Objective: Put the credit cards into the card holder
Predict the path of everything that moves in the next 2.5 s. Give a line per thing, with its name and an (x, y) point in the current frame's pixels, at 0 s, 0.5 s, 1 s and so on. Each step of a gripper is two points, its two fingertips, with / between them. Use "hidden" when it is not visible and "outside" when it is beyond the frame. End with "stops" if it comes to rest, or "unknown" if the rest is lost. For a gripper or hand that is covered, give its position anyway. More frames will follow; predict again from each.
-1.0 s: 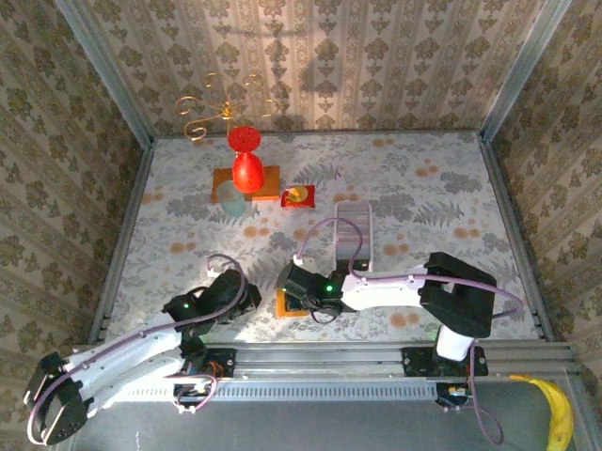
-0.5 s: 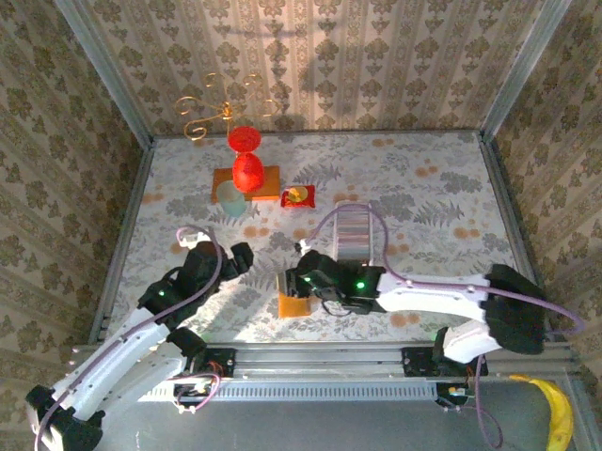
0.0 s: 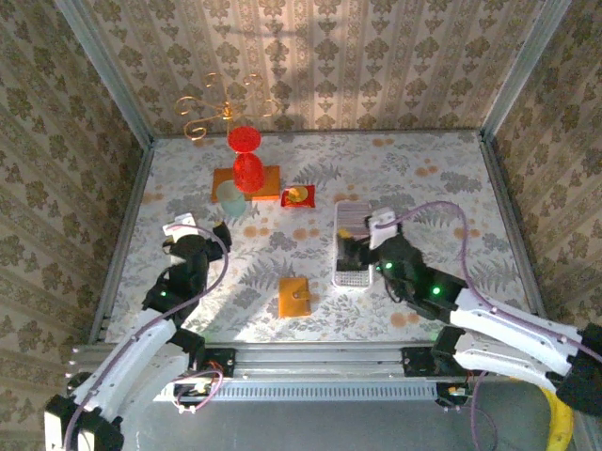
robot's left gripper: (181, 234)/(216, 224) (145, 242)/(177, 226) (163, 223)/(196, 214) (174, 217)/(207, 214) (178, 215)/(211, 212) (178, 214)/(211, 212)
robot's right gripper: (343, 230)/(375, 219) (412, 215)/(449, 217) (406, 219)/(441, 219) (402, 205)/(435, 205) stops

